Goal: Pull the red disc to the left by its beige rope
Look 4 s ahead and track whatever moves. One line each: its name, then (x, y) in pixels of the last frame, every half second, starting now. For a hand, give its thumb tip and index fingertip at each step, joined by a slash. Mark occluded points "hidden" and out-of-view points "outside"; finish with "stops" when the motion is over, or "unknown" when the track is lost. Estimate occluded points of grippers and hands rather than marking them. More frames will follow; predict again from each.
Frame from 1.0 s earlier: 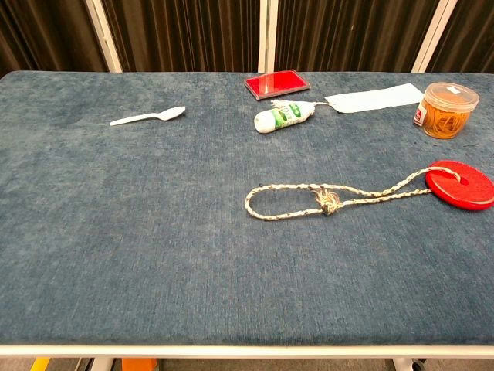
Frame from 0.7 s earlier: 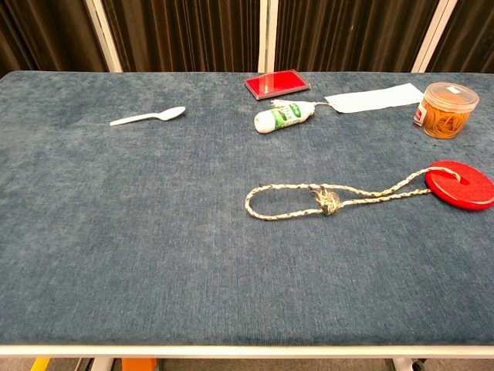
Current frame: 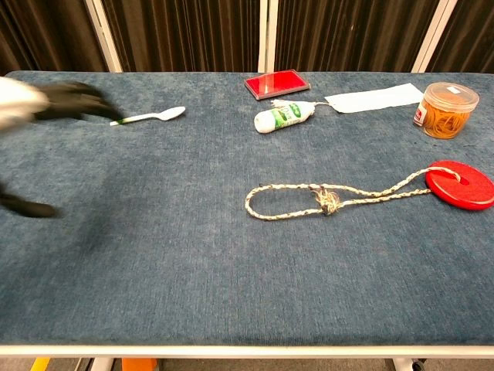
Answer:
red disc: (461, 185) (461, 185) (461, 185) (461, 185) (375, 187) (317, 189) (134, 170) (38, 174) (38, 174)
beige rope: (340, 196) (340, 196) (340, 196) (336, 190) (259, 177) (199, 143) (22, 121) (15, 155) (22, 144)
five-fingered robot hand: (58, 213)/(123, 121) (213, 257)/(294, 192) (238, 248)/(295, 212) (200, 229)/(253, 196) (159, 199)/(205, 160) (108, 125)/(120, 92) outside outside (8, 107)/(22, 77)

